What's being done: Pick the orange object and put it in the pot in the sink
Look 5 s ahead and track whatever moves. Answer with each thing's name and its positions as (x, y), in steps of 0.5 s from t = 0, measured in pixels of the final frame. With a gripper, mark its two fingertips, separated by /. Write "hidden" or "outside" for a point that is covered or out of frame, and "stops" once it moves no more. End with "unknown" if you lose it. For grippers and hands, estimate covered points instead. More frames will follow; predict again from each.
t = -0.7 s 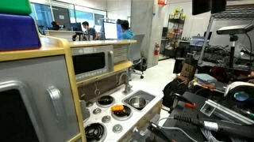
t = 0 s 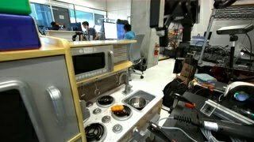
gripper: (185, 42)/(164, 47) (164, 56)/(144, 58) (170, 54)/(154, 59) (172, 50)/(165, 55) (168, 49)/(165, 55) (151, 56)/(145, 62) (141, 79)/(134, 86) (142, 80)/(138, 88) (141, 78)/(144, 86) (141, 80)/(146, 88) (136, 88)/(140, 97)

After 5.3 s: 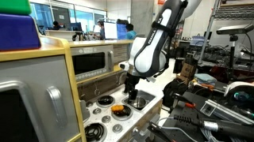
orange toy food: (117, 108) (117, 108) (117, 108) (117, 108) (118, 107) (127, 94) (139, 89) (143, 94) (141, 99) (139, 103) (137, 105)
gripper: (126, 93)/(130, 102) (119, 97)/(120, 107) (116, 100)/(115, 110) (118, 102)/(117, 112) (117, 106)/(115, 111) (121, 93)/(119, 95) (142, 88)/(139, 89) (143, 93)/(140, 95) (142, 99)/(139, 101) (139, 100)/(135, 102) (140, 97)/(134, 102)

